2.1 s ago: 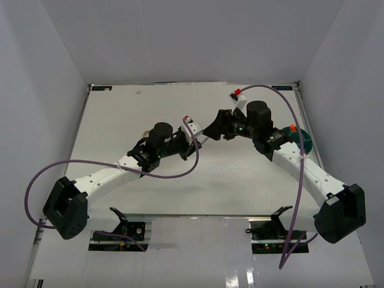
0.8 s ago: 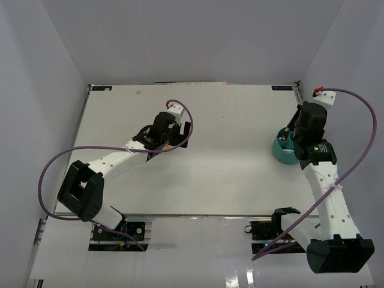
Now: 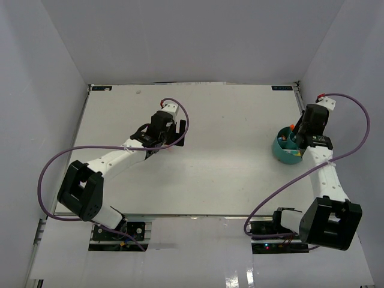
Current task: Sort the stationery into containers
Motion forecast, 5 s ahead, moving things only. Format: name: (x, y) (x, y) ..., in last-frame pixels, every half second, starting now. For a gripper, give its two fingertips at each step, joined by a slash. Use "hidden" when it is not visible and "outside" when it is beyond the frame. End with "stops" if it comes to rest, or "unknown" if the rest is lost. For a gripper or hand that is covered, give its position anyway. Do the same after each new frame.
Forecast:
orange pen: (168, 142) (168, 142) (168, 142) hidden hidden hidden (191, 128) (202, 132) (208, 141) (209, 141) (231, 133)
robot's left gripper: (164, 134)/(183, 137) (164, 136)/(182, 137) (166, 144)/(180, 141) (165, 153)/(176, 149) (168, 150)/(175, 148) (173, 150)/(174, 149) (180, 154)/(181, 153) (196, 147)/(197, 148) (200, 147)/(201, 149) (201, 147)/(202, 149) (193, 137)/(205, 152)
robot's right gripper: (301, 126)/(305, 128) (289, 125)/(307, 133) (273, 115)/(292, 120) (262, 127)/(280, 130) (259, 127)/(278, 130) (260, 127)/(279, 130) (255, 129)/(273, 129) (231, 129)/(245, 126) (214, 129)/(226, 125) (216, 127)/(218, 127) (229, 123)/(231, 123)

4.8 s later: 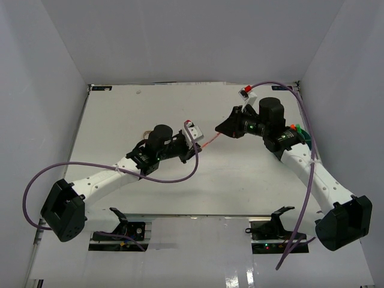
orange pen: (210, 141) (259, 122) (281, 128) hidden hidden (293, 137) (293, 137) hidden hidden hidden hidden
yellow pen: hidden hidden hidden hidden hidden hidden hidden hidden hidden (199, 130) (205, 137)
robot's left gripper: (201, 147)/(202, 149) (185, 137)/(200, 147) (167, 136)/(184, 139) (166, 138)/(184, 140) (166, 138)/(184, 141) (161, 147)/(178, 143) (162, 150)/(175, 146) (163, 147)/(172, 144) (167, 146)/(168, 146) (188, 149)/(189, 149) (200, 151)/(201, 152)
robot's right gripper: (217, 127)/(218, 127) (261, 113)/(263, 113) (303, 113)/(305, 114) (305, 124)/(307, 125) (294, 128)/(306, 132) (284, 110)/(305, 116) (266, 121)/(285, 124) (263, 123)/(283, 124) (263, 123)/(283, 125) (249, 126)/(266, 125) (224, 131)/(237, 128)

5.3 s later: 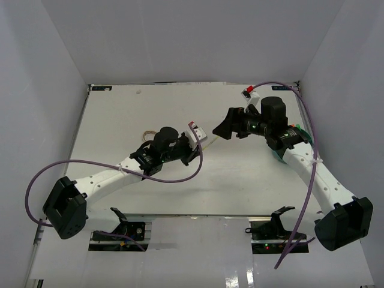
yellow pen: (209, 143) (210, 142) (226, 133) (290, 125) (295, 135) (293, 136) (293, 136) (293, 136) hidden hidden hidden
roll of masking tape: (151, 139) (151, 139) (151, 139) hidden hidden hidden (152, 139) (152, 139) (152, 139) (153, 139) (164, 135)
robot's left gripper: (201, 151)/(202, 152) (202, 149)/(203, 151) (193, 140)/(206, 155) (170, 132)/(187, 137) (168, 134)/(185, 137) (167, 135)/(185, 138) (164, 135)/(182, 137) (138, 135)/(154, 132) (138, 132)/(149, 131) (142, 135)/(148, 134) (151, 136)/(152, 136)
robot's right gripper: (213, 131)/(227, 128) (215, 130)/(217, 130) (227, 124)/(228, 124) (299, 106)/(301, 107) (310, 118)/(311, 119) (299, 128)/(304, 130) (289, 115)/(311, 123) (268, 118)/(289, 120) (259, 124)/(279, 124) (256, 125)/(276, 124) (246, 130)/(263, 127)

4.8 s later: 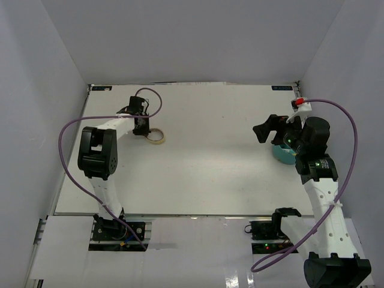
roll of masking tape: (156, 136) (175, 134) (188, 131) (190, 128) (191, 128) (207, 122) (264, 112) (308, 124) (312, 138) (310, 144) (310, 146)
robot's left gripper: (147, 134)/(147, 134) (165, 135)/(165, 135) (182, 133)/(182, 133) (183, 129)/(184, 129) (184, 130)/(185, 130) (180, 131)/(189, 127) (161, 126)/(179, 123) (150, 129)/(169, 129) stops
robot's right gripper: (254, 127)/(273, 125) (223, 138)/(237, 133) (198, 140)/(214, 135) (192, 132)/(206, 129) (193, 130)/(200, 128) (201, 128)/(205, 127) (270, 106)/(274, 107) (316, 124)/(321, 125) (314, 133)/(319, 135) (312, 141)/(316, 143) (311, 141)/(315, 143)

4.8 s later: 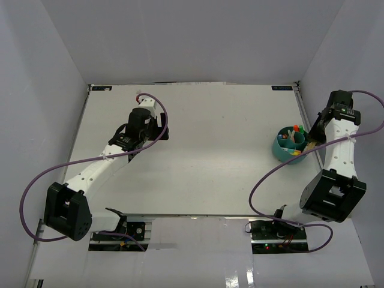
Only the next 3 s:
robot's left gripper: (149, 129)/(168, 130) (149, 129)/(168, 130) (149, 129)/(168, 130) (149, 129)/(168, 131) (136, 115)/(157, 115) (109, 127)/(131, 127) (115, 147)/(136, 146)
robot's right gripper: (311, 142)/(316, 144) (310, 142)/(314, 144) (307, 140)/(317, 146) (311, 120)/(333, 132) (305, 104)/(332, 110) (303, 141)/(334, 139) (296, 160)/(325, 158)

